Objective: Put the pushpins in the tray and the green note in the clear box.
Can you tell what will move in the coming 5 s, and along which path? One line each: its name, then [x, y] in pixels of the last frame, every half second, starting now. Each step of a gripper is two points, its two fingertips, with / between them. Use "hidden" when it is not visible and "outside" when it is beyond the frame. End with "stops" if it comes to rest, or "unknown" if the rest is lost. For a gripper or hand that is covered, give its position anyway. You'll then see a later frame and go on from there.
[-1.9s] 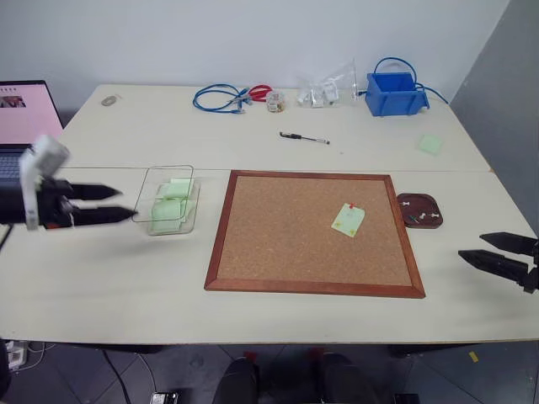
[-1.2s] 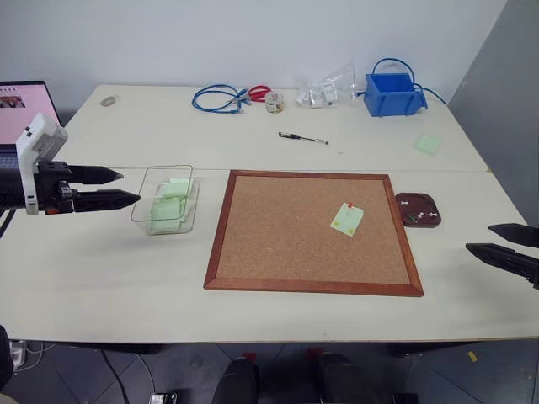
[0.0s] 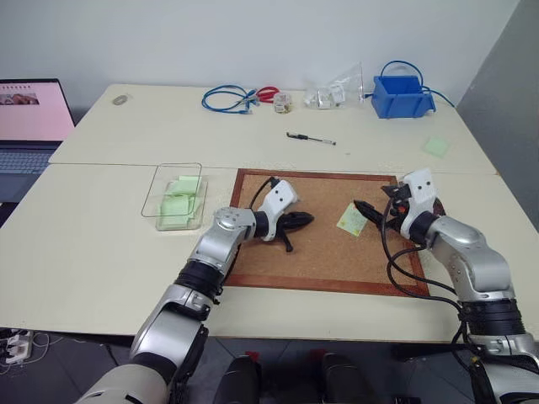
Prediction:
red pushpin: [356, 206] [355, 206] [355, 206] [355, 205] hidden hidden hidden hidden [437, 208] stops
right gripper: [354, 201]/[381, 188] [344, 206]/[368, 193] [346, 208]/[359, 201] [352, 206]/[355, 204] [388, 203]/[390, 200] [424, 200]/[426, 197] [417, 205]/[435, 198] [369, 221]/[385, 209] [351, 230]/[364, 219] [351, 233]/[357, 226] [359, 229]/[362, 225]

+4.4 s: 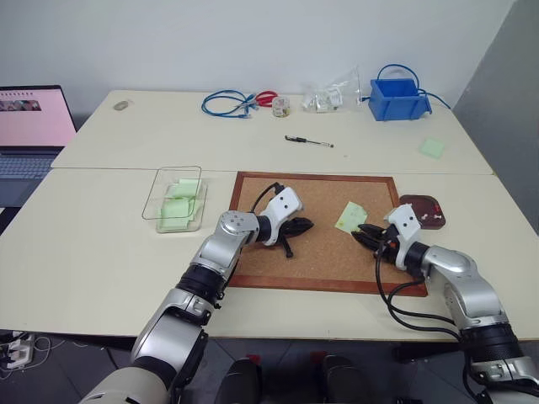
yellow pushpin: [355, 231] [355, 230] hidden hidden [410, 211] hidden [410, 211] [410, 211] hidden hidden hidden
yellow pushpin: [340, 224] [341, 224] [341, 224] [341, 224] [341, 224] [340, 224] [340, 224] [340, 224] [344, 212] [351, 200] [384, 195]
left gripper: [313, 225]/[312, 221] [315, 224]/[313, 221] [315, 224]/[313, 222] [315, 225]/[313, 222] [314, 225]/[312, 222] [313, 226]/[312, 223] [314, 226]/[312, 223] [314, 226]/[312, 223] [315, 226]/[313, 223] [316, 225]/[313, 222] [335, 222]/[329, 200]
right gripper: [351, 233]/[358, 226] [352, 231]/[355, 228] [387, 217]/[390, 214] [419, 206]/[421, 203] [411, 205]/[433, 198] [352, 226]/[371, 209] [336, 229]/[353, 214] [334, 226]/[342, 219] [342, 213]/[345, 210] [350, 201]/[352, 198] [382, 197]/[385, 193]

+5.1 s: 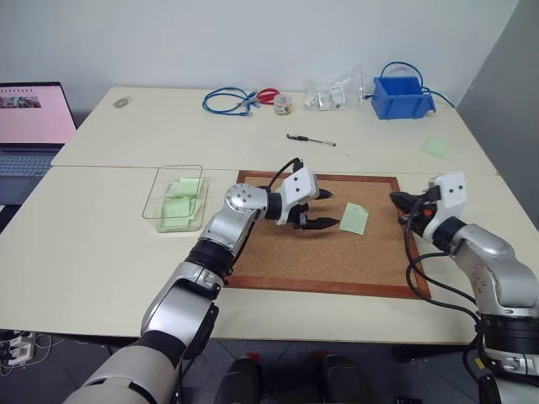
yellow pushpin: [392, 194] hidden [419, 207] hidden hidden hidden hidden [419, 207] hidden hidden hidden
left gripper: [340, 221]/[334, 194] [351, 226]/[341, 189] [348, 230]/[336, 195] [339, 227]/[325, 196] [346, 226]/[334, 196] [348, 220]/[334, 192] [343, 217]/[328, 190] [343, 223]/[328, 196] stops
right gripper: [390, 196]/[392, 193] [420, 200]/[427, 196] [408, 206]/[429, 199] [375, 211]/[399, 200] [360, 223]/[385, 207] [354, 229]/[375, 214] [354, 227]/[364, 219] [354, 224]/[358, 221] [360, 212]/[366, 209] [359, 211]/[367, 206] [357, 211]/[361, 208]

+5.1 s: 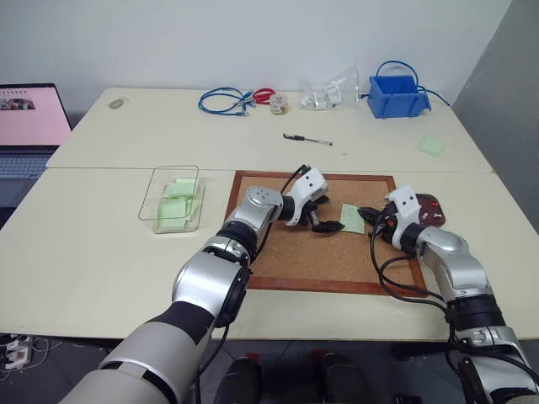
green paper note: [352, 219] [342, 230] [345, 229] [350, 228] [352, 226] [355, 207] [312, 178] [217, 156] [168, 168] [159, 170] [155, 174]
left gripper: [344, 226]/[330, 199] [344, 232]/[331, 204] [343, 232]/[335, 216] [341, 225]/[338, 221] [342, 221]/[339, 217] [340, 207]/[338, 203] [296, 182]/[294, 178] [206, 166]/[203, 164] [168, 180]/[158, 178] [176, 183]/[151, 182] [184, 186]/[146, 185]
right gripper: [357, 211]/[360, 208] [349, 218]/[352, 215] [349, 216]/[351, 213] [349, 212]/[351, 210] [350, 211]/[353, 209] [355, 213]/[369, 202] [362, 206]/[374, 190] [337, 196]/[354, 170] [326, 196]/[347, 162] [328, 195]/[349, 161] [328, 193]/[350, 159]

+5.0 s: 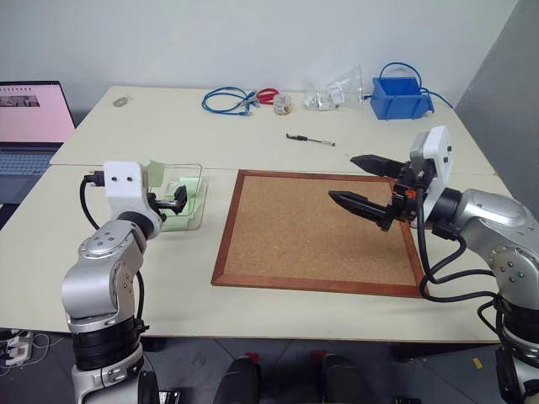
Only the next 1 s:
green paper note: [155, 174] [149, 177] [151, 185]
left gripper: [184, 186]/[146, 185] [175, 189]/[122, 190] [176, 192]/[113, 193]

